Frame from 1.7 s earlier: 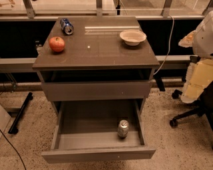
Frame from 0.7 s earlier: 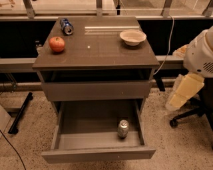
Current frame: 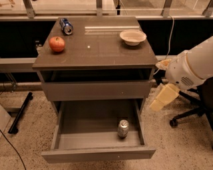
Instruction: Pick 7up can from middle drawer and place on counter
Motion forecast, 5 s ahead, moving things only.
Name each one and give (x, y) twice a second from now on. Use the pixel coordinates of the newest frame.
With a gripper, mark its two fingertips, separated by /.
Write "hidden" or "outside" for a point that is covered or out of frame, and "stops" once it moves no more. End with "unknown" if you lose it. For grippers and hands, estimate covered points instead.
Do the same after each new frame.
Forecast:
robot gripper with yellow fingers: (150, 110)/(156, 65) (143, 113)/(151, 71) (136, 116)/(146, 77) (130, 119)/(141, 83) (125, 123)/(138, 92) (120, 127)/(135, 99) (118, 131)/(132, 106) (116, 134)/(131, 112) (114, 134)/(129, 116) (114, 134)/(129, 118) (115, 133)/(127, 120)

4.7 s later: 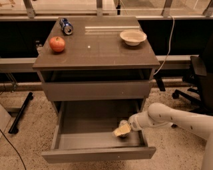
silver 7up can: (123, 129) (123, 129) (122, 129) (123, 127) (128, 116) (136, 91) (143, 73) (150, 61) (150, 56) (144, 52) (134, 47)
robot gripper with yellow fingers: (114, 134)/(128, 119) (115, 132)/(126, 120) (117, 129)/(123, 122) (118, 126)/(121, 121) (123, 116)/(127, 109) (133, 92)/(137, 83) (141, 73)/(143, 64) (149, 61)/(150, 51) (149, 57)/(149, 46) (143, 53)/(143, 43) (132, 48)/(132, 38)

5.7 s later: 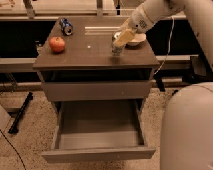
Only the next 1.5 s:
silver 7up can: (118, 44) (114, 44) (112, 43) (111, 43)
robot gripper with yellow fingers: (115, 44)/(116, 34) (110, 43)/(113, 33) (108, 42)/(112, 32) (106, 42)/(111, 32)

